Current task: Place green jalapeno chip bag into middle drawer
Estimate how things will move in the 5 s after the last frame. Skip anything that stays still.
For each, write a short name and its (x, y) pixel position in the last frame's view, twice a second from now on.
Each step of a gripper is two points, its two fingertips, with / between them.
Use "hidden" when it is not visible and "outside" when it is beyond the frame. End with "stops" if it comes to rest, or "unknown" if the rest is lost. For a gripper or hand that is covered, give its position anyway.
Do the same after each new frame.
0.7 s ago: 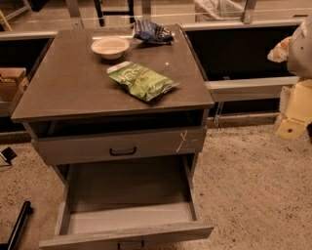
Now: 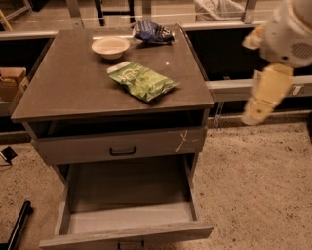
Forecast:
green jalapeno chip bag: (142, 81) (142, 81) (142, 81) (141, 82) (139, 83) (132, 85) (118, 86) (110, 95) (123, 120) (127, 126) (147, 144)
robot gripper: (250, 122)/(244, 44) (185, 98)/(182, 35) (147, 98)/(150, 44) (130, 106)/(138, 59) (128, 106)/(136, 71) (124, 97)/(127, 84) (113, 92)/(114, 81) (108, 97)/(108, 87) (121, 123)/(119, 112) (126, 130)/(124, 119) (147, 147)/(144, 137)

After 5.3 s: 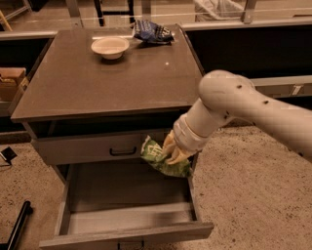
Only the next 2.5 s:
green jalapeno chip bag: (165, 159) (172, 166) (173, 170) (161, 182) (157, 192) (156, 201)
robot gripper: (167, 163)/(163, 154) (174, 169)/(170, 161) (174, 173)/(170, 165) (163, 186)/(159, 179) (161, 193)/(155, 183) (162, 195)/(153, 183)

